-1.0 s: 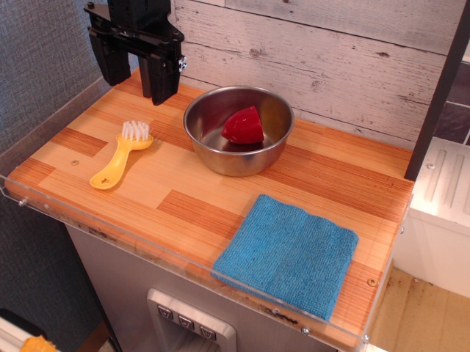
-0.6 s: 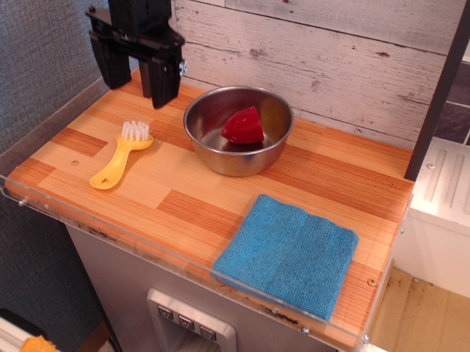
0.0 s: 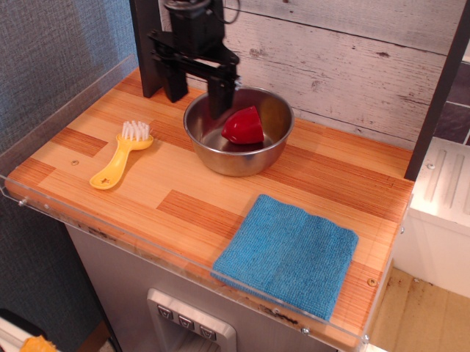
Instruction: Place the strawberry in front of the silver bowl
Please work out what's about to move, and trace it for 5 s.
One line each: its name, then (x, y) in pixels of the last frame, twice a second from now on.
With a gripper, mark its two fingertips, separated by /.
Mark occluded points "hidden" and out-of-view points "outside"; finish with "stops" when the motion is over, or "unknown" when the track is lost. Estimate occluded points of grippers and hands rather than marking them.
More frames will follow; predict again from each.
red toy strawberry: (245, 127) (245, 127) (246, 127) (245, 127) (215, 102) (152, 83) (146, 160) (151, 189) (142, 205) (146, 208) (147, 208)
black robot gripper: (177, 99)/(218, 116) (204, 110)/(240, 129) (223, 123)/(257, 141) (227, 131)/(261, 146) (198, 105)/(233, 120) (137, 84)/(175, 101) (126, 166)/(168, 183) (129, 195)/(173, 212) (121, 211)/(162, 226) (121, 202)/(166, 220) (112, 158)/(160, 178)

